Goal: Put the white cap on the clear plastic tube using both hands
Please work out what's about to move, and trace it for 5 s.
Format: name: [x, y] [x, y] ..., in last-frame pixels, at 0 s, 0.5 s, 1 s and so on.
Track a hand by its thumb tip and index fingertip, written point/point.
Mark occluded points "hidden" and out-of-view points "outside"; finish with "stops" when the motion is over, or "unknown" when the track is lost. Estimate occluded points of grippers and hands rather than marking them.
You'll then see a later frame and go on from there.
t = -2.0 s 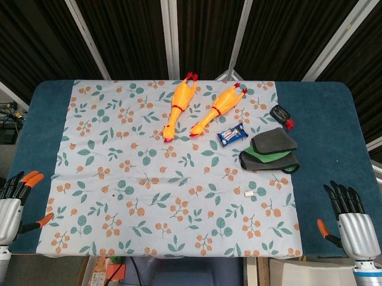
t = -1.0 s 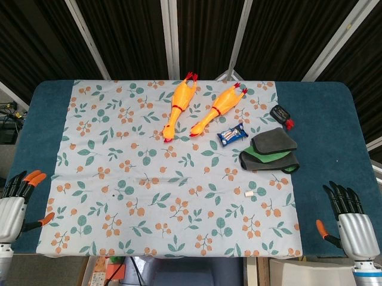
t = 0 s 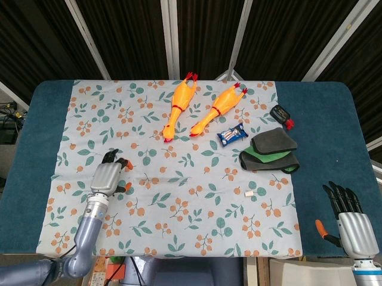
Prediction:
clear plastic tube: [163, 180] [163, 180] [163, 180] [163, 179] [165, 174] [162, 168] [159, 163] [160, 157] [156, 157] [158, 159] [159, 159]
left robot hand: [130, 184]/[132, 168] [152, 184]/[153, 172] [158, 182]/[158, 175] [158, 180]/[159, 174] [159, 176]/[160, 170] [157, 172]/[158, 166] [155, 167]/[156, 161] [155, 160]/[155, 154] [150, 161]/[150, 154] [152, 163]/[153, 155] [152, 163]/[153, 155]
right robot hand: [317, 220]/[323, 185] [318, 220]/[324, 185] [318, 220]/[325, 185] [318, 220]/[325, 185] [318, 220]/[324, 185] [315, 219]/[319, 185] [296, 212]/[296, 181] [260, 197]/[253, 175] [245, 196]/[239, 186] [248, 195]/[243, 186] [249, 194]/[245, 185]

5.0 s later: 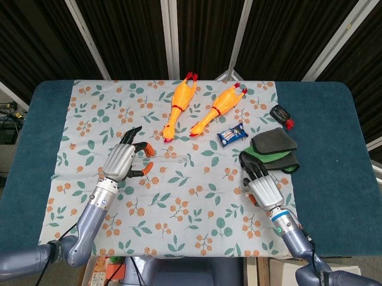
clear plastic tube: [159, 159] [159, 159] [158, 157] [158, 157] [159, 158] [168, 155] [178, 154] [182, 154] [181, 152] [179, 150] [182, 152]
white cap: [249, 194] [249, 194] [249, 194] [249, 194] [248, 192] [254, 170] [255, 152] [246, 145] [234, 144] [229, 138] [226, 140]
left robot hand: [152, 163]/[153, 155] [153, 162]/[154, 155] [152, 161]/[153, 154] [152, 161]/[153, 154] [153, 161]/[154, 155] [163, 160]/[164, 154] [172, 159]/[173, 152] [177, 160]/[177, 153] [177, 157]/[176, 150] [175, 156]/[174, 149] [178, 158]/[178, 151]
right robot hand: [249, 194]/[245, 185] [251, 194]/[247, 185] [252, 196]/[249, 188] [251, 196]/[248, 189] [250, 195]/[248, 188] [256, 173]/[259, 164] [256, 154]/[255, 146] [247, 148]/[246, 140] [235, 147]/[234, 137] [231, 141]/[229, 132] [228, 144]/[226, 135]

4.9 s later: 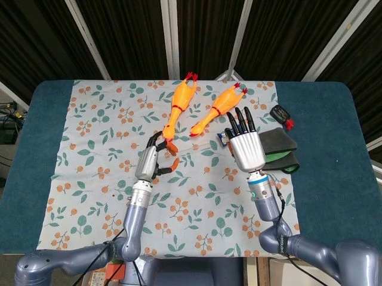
clear plastic tube: [182, 153] [184, 151] [186, 152] [188, 154] [189, 153] [188, 153] [189, 153] [191, 154] stops
left robot hand: [178, 159]/[177, 151] [180, 157]/[178, 150] [181, 159]/[181, 151] [184, 160]/[183, 153] [184, 159]/[183, 152] [184, 158]/[183, 151] [185, 158]/[184, 151] [187, 159]/[186, 152] stops

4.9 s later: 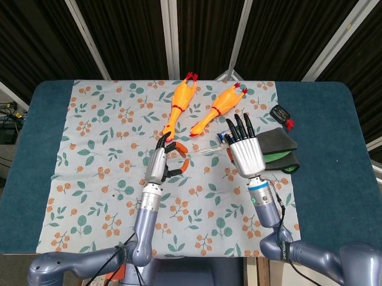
clear plastic tube: [193, 153] [194, 153] [196, 154] [197, 154] [194, 156] [191, 158] [184, 167] [175, 174] [169, 178] stops
white cap: [225, 146] [224, 147] [223, 147] [223, 148] [221, 150] [218, 152] [210, 161] [201, 169] [195, 173] stops
left robot hand: [188, 159]/[187, 152] [189, 159]/[188, 152] [190, 161]/[190, 154] [192, 161]/[191, 154] [189, 162]/[188, 155] [186, 164]/[185, 157] [179, 172]/[178, 165] [171, 178]/[171, 171] [164, 181]/[164, 170] [151, 178]/[149, 153] [136, 172]/[133, 141]
right robot hand: [228, 149]/[226, 141] [227, 149]/[226, 141] [225, 150]/[224, 141] [226, 151]/[225, 142] [231, 153]/[226, 135] [236, 155]/[229, 131] [245, 159]/[238, 134] [248, 158]/[241, 133] [250, 158]/[244, 131] [258, 161]/[255, 133] [268, 167]/[269, 135]

